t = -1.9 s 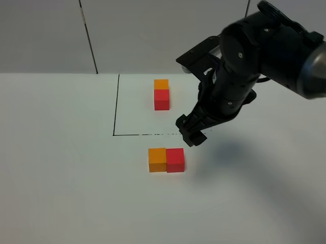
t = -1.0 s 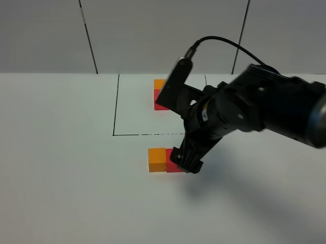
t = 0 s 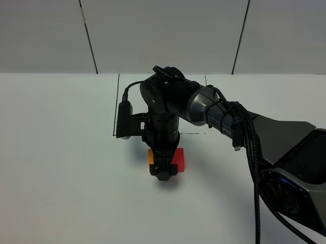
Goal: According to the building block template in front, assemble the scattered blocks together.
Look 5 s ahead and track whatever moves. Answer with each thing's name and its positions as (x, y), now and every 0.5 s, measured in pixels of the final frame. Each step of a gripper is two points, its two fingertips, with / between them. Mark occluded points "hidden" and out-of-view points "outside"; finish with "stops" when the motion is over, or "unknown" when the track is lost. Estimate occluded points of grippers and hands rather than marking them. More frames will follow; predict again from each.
red block: (175, 160) (175, 160) (175, 160) (175, 161) (174, 161) (169, 159) (163, 159) (160, 162) (164, 168) (164, 170) (164, 171)
black robot gripper: (164, 179)/(164, 144) (165, 182)/(165, 147) (165, 181)/(166, 148) (163, 177)/(165, 152) (160, 169)/(166, 154) (154, 160)/(172, 149) (150, 158)/(173, 151) (147, 159)/(170, 157) (150, 165)/(176, 164) (147, 168)/(178, 166) (143, 171)/(180, 169)

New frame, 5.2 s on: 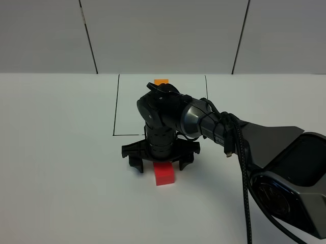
black robot gripper: (142, 172)/(181, 170) (131, 157)/(179, 156) (148, 122)/(200, 118) (208, 102)/(245, 98) (278, 87)/(294, 86) (322, 78)/(325, 78) outside outside outside outside outside

